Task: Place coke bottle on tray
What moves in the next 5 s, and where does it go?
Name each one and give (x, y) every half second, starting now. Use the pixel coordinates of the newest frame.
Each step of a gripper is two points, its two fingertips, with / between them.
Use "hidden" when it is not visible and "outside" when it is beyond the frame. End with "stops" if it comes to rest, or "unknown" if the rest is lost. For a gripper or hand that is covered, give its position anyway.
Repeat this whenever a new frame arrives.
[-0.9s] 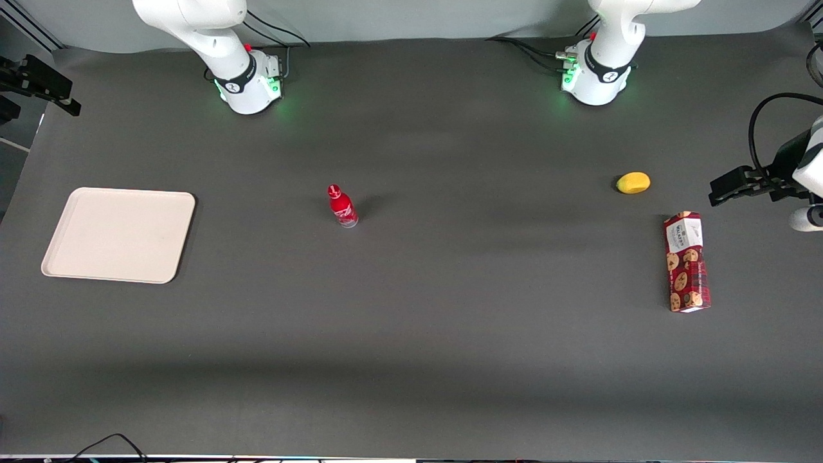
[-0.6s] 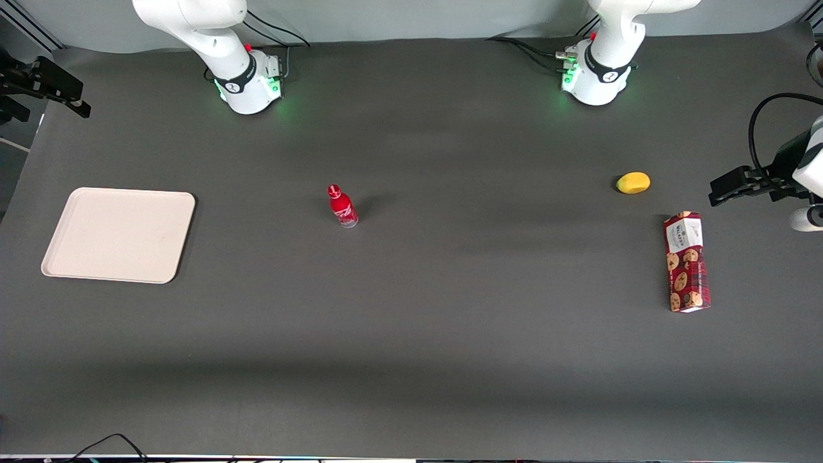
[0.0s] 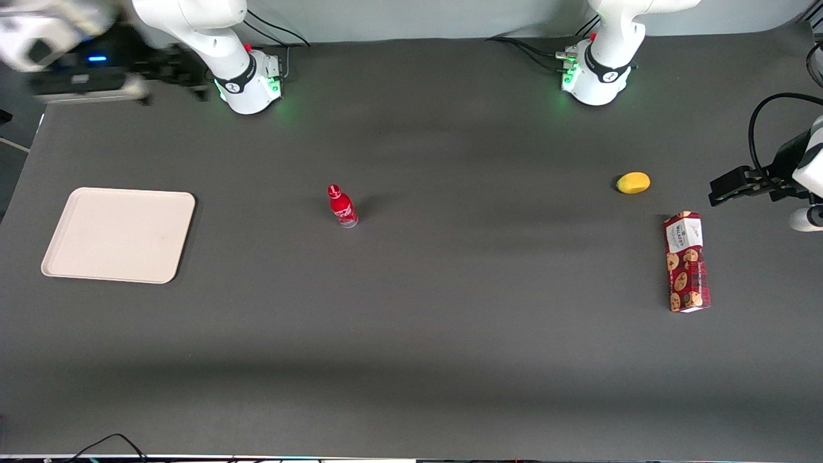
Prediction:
red coke bottle: (342, 207) (342, 207) (342, 207) (342, 207) (342, 207) (342, 206) (292, 187) (143, 161) (83, 173) (71, 201) (60, 230)
left gripper: (202, 99)/(207, 84) (329, 161)/(336, 145) (337, 195)/(348, 182) (337, 203)/(351, 191) (335, 199)/(347, 191) (334, 195)/(343, 189) (282, 175)/(291, 168) (110, 147)/(117, 139) (44, 161)/(50, 152) (36, 192)/(43, 183) (29, 223)/(35, 214)

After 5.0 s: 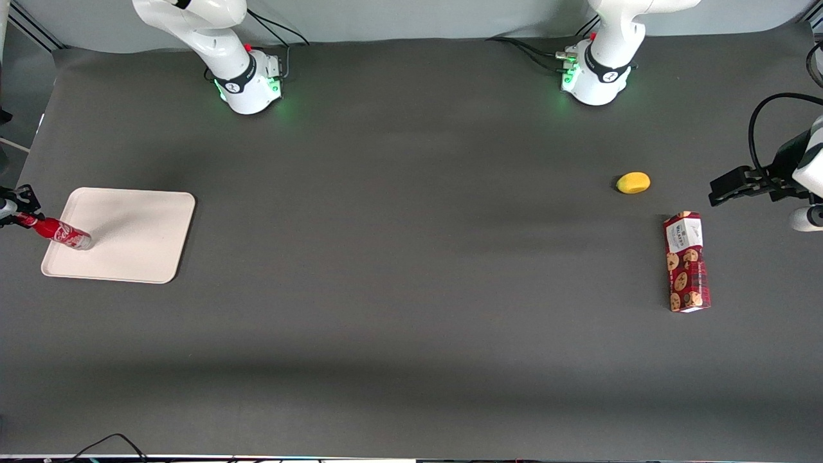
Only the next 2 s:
left gripper: (28, 225)/(35, 216) (16, 224)/(39, 208) (4, 224)/(42, 200) (22, 166)/(35, 157) (121, 133)/(126, 118)

